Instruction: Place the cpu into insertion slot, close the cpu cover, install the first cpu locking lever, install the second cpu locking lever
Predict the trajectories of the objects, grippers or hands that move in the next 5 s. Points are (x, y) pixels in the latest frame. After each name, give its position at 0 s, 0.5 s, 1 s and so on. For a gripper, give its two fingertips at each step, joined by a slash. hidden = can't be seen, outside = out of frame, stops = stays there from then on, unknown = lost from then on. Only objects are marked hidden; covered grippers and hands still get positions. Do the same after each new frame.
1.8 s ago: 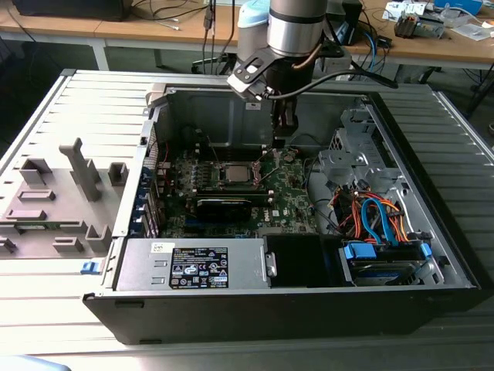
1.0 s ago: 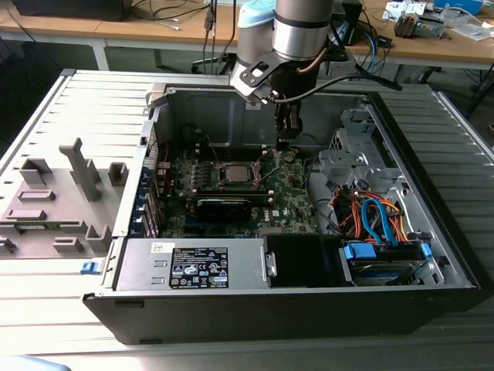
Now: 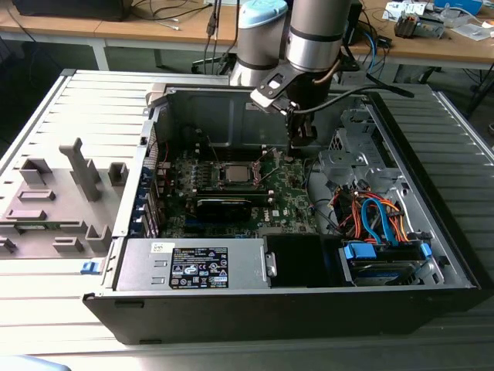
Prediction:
gripper: (293, 156)/(293, 156) (293, 156)/(293, 156) (292, 157)/(291, 156) (291, 157)/(291, 157) (291, 156)/(291, 155) (291, 156)/(291, 156) (290, 158)/(290, 158) (287, 158)/(287, 158) (283, 158)/(283, 158) (278, 158)/(277, 158) (273, 158)/(273, 158)

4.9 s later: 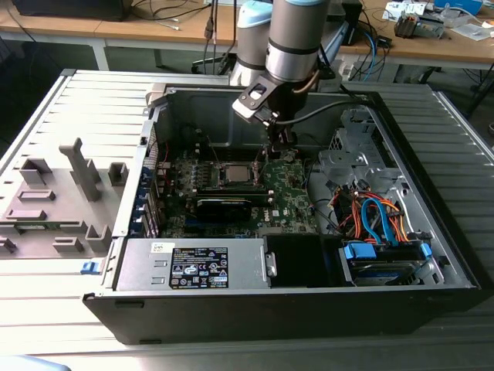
metal CPU socket cover: (261, 162) (259, 162) (257, 162) (255, 162) (253, 162) (251, 162) (248, 162) (246, 163) (244, 165) (242, 167) (240, 169)
gripper: (274, 158)/(274, 158) (271, 158)/(271, 158) (268, 158)/(268, 158) (264, 158)/(264, 158) (260, 159)/(260, 159) (256, 160)/(256, 160) (250, 163)/(250, 162) (247, 164)/(247, 164) (241, 166)/(241, 166) (240, 168)/(240, 168) (237, 171)/(237, 171)

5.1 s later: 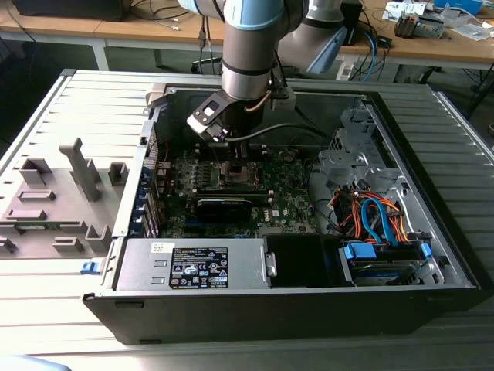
gripper: (236, 172)/(236, 172) (233, 172)/(233, 172) (232, 174)/(232, 174) (231, 176)/(231, 175) (232, 175)/(232, 175) (235, 173)/(234, 173) (239, 172)/(238, 172) (239, 168)/(239, 168) (239, 165)/(239, 165) stops

